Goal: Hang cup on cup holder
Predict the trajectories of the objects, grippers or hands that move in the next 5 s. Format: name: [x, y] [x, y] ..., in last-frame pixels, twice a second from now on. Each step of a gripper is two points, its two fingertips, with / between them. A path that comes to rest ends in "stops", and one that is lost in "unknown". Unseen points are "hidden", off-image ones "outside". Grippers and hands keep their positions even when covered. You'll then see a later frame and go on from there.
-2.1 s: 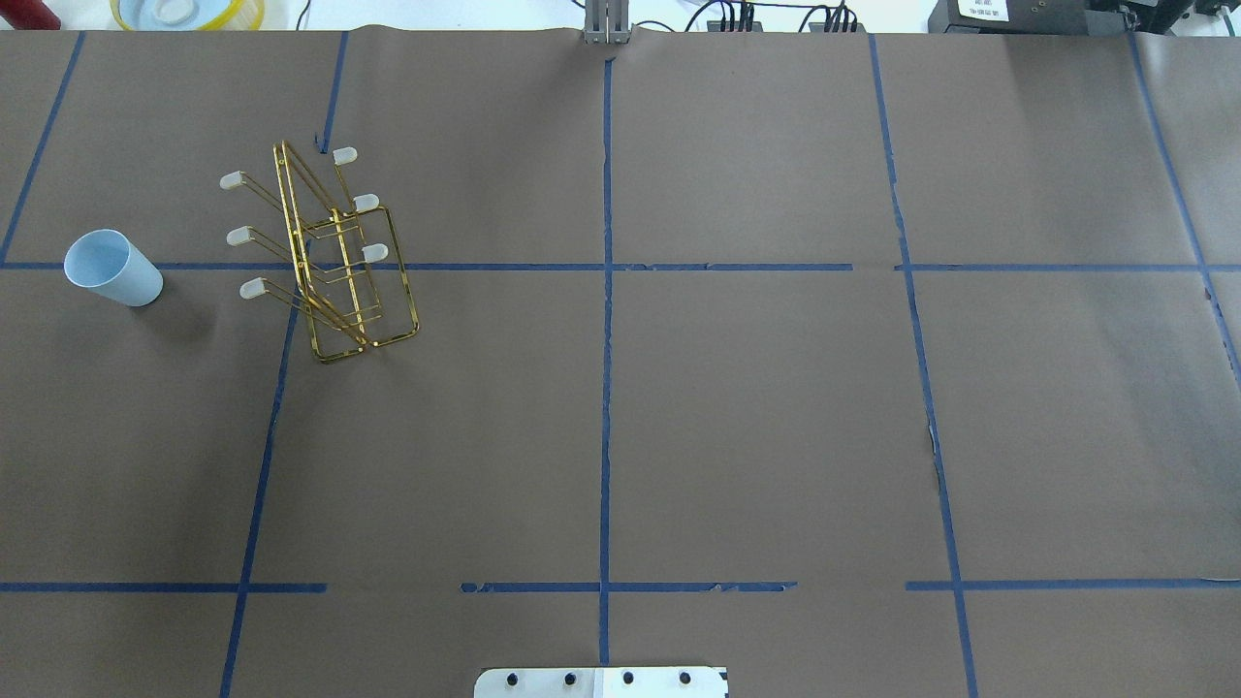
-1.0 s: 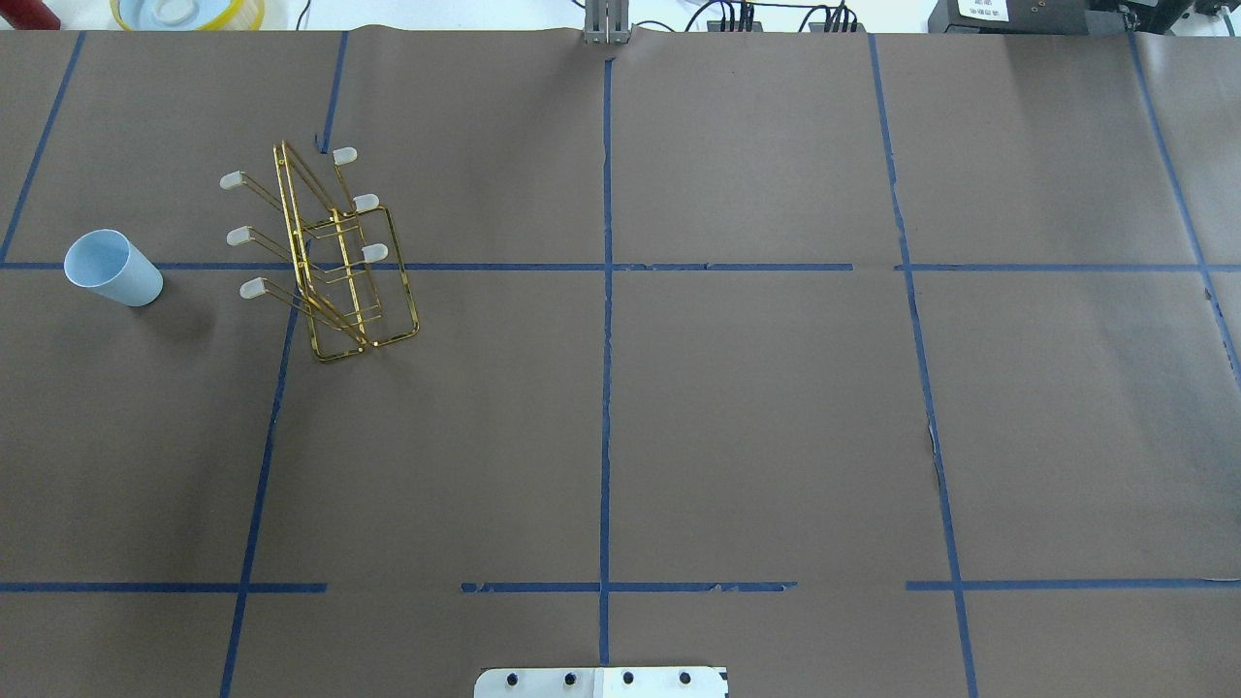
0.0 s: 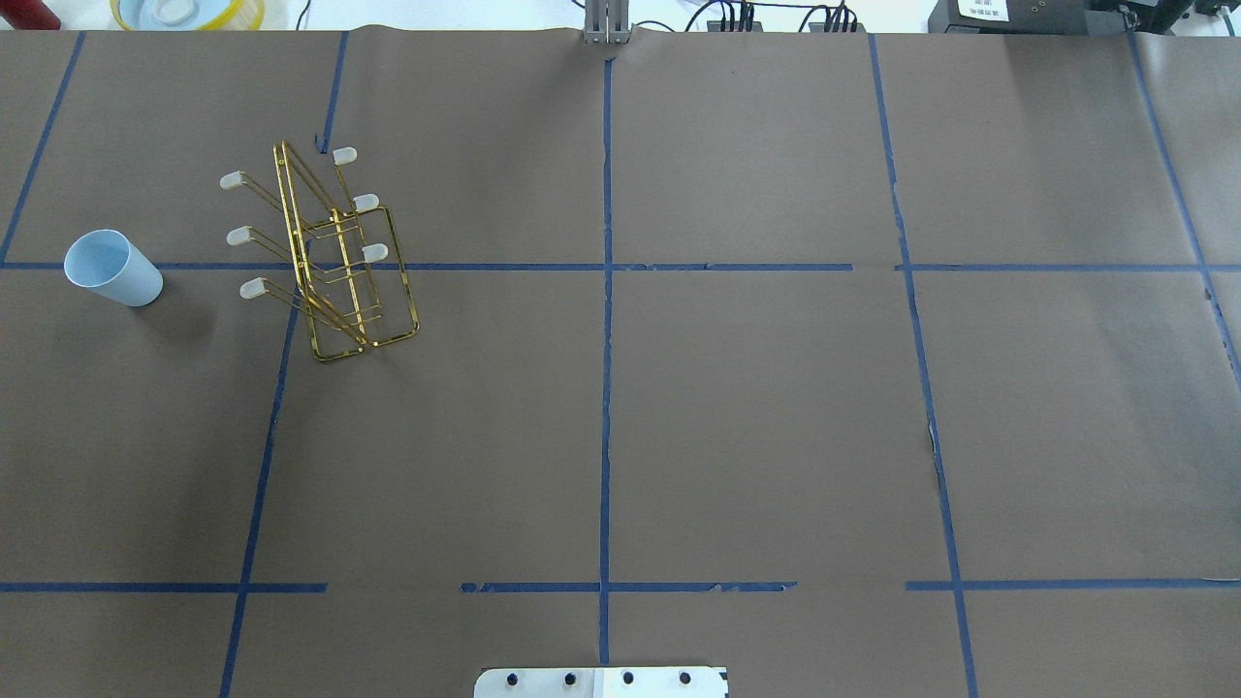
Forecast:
robot's left gripper: outside outside outside outside outside outside/[69, 164] [25, 204]/[108, 204] [24, 249]/[105, 242] [36, 291]/[113, 278] [40, 311]/[117, 298] [55, 317]/[130, 305]

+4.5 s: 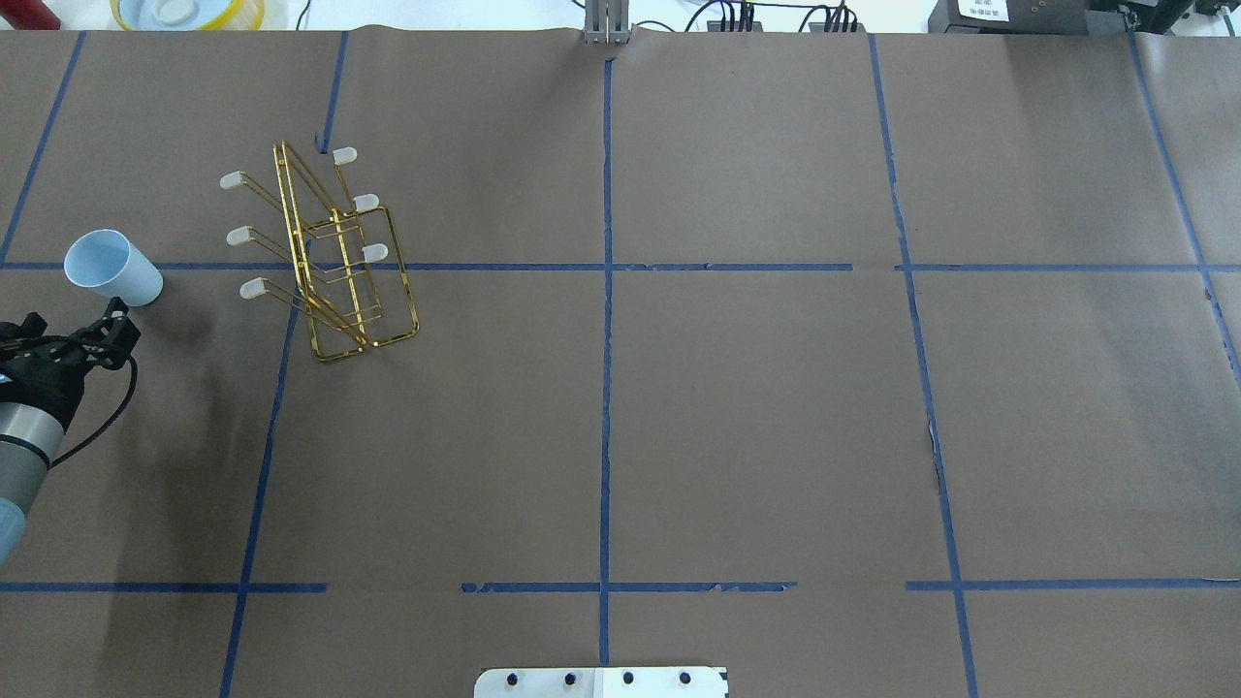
light blue cup: [112, 268] [112, 268] [112, 268] [112, 268] [112, 266] [111, 260] [111, 260] [111, 260] [111, 259] [112, 253] [107, 234]
robot's left gripper: [41, 313]/[118, 300] [55, 316]/[130, 304] [61, 294]/[135, 279] [72, 278]/[144, 262] [77, 270]/[148, 254] [83, 260]/[153, 243] [86, 261]/[155, 244] [95, 270]/[163, 254] [95, 267]/[161, 251] [108, 260]/[157, 248] [112, 239]/[161, 227]

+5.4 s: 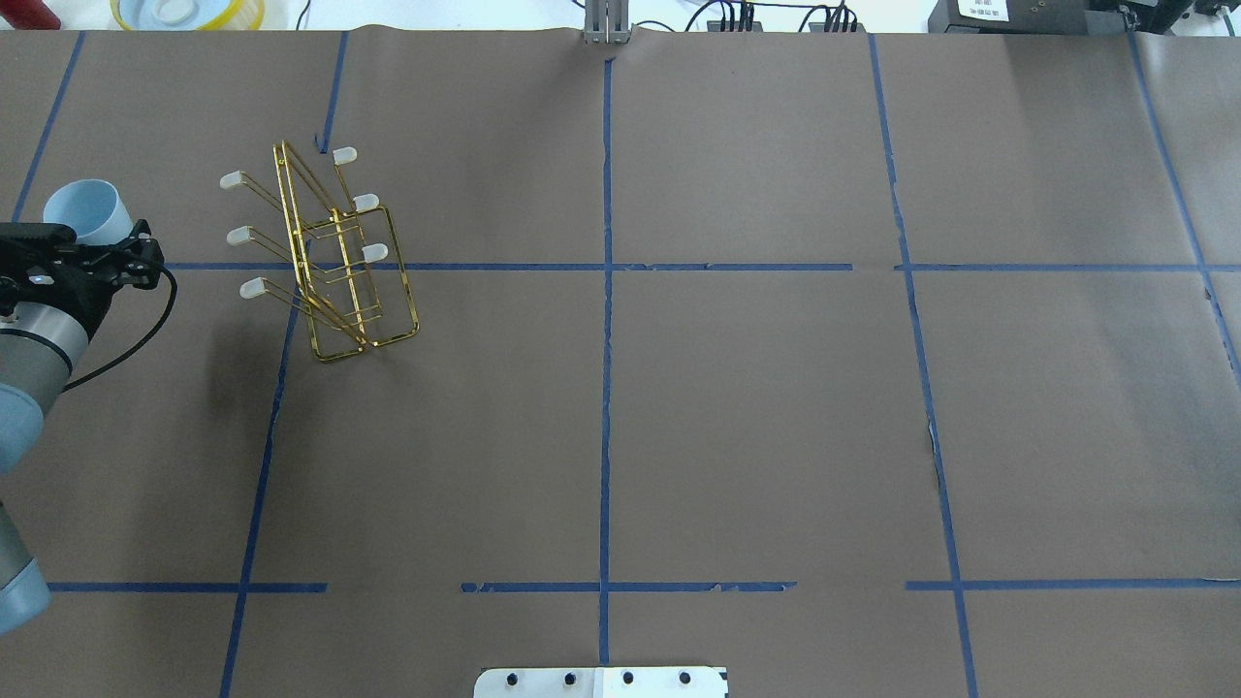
light blue cup: [89, 217] [79, 202] [62, 181] [50, 179] [67, 204] [109, 227] [153, 248] [191, 270] [212, 281] [233, 292] [244, 299]
robot's left gripper: [84, 222]/[144, 224] [57, 191]/[124, 221] [30, 149]/[88, 200] outside/[21, 165] [54, 155]/[50, 194] [124, 186]/[103, 215] [169, 213]/[141, 236] [200, 232]/[170, 253] [224, 245]/[192, 263] [239, 255]/[206, 272] [254, 265]/[220, 282]

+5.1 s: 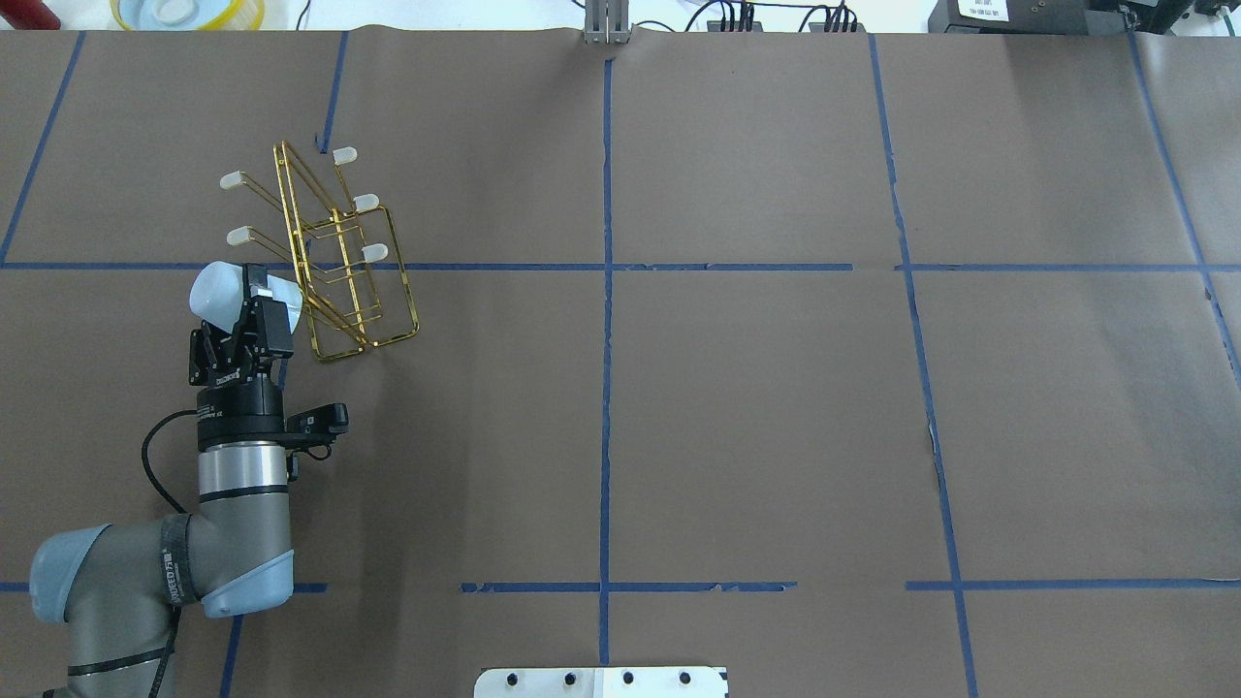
light blue cup: [246, 301] [254, 303] [271, 308] stops
robot's left gripper: [255, 266]/[221, 282] [264, 271]/[216, 293] [261, 270]/[212, 292] [225, 257]/[180, 282] [134, 247]/[113, 274] [62, 250]/[106, 282] [35, 271]/[139, 294] [83, 311]/[178, 312] [131, 330]/[208, 325] [82, 271]/[164, 288] [17, 252]/[93, 286]

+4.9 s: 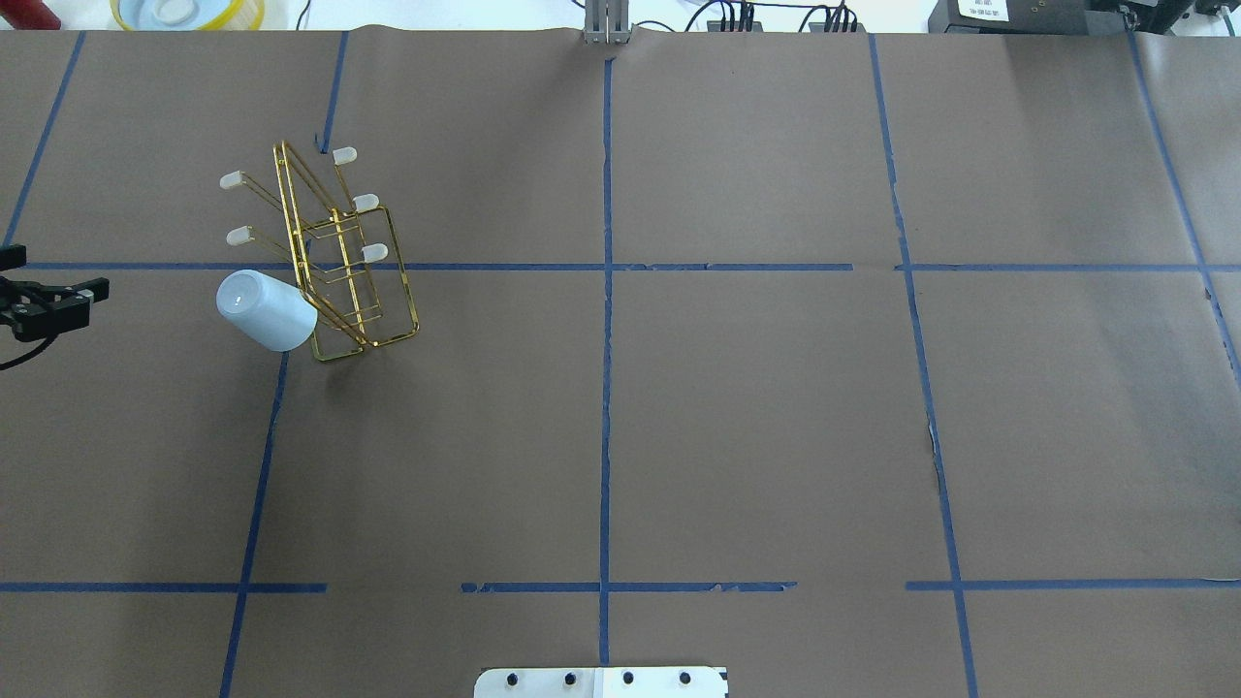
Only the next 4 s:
robot's left gripper: [27, 253]/[103, 286] outside outside outside outside outside outside outside outside

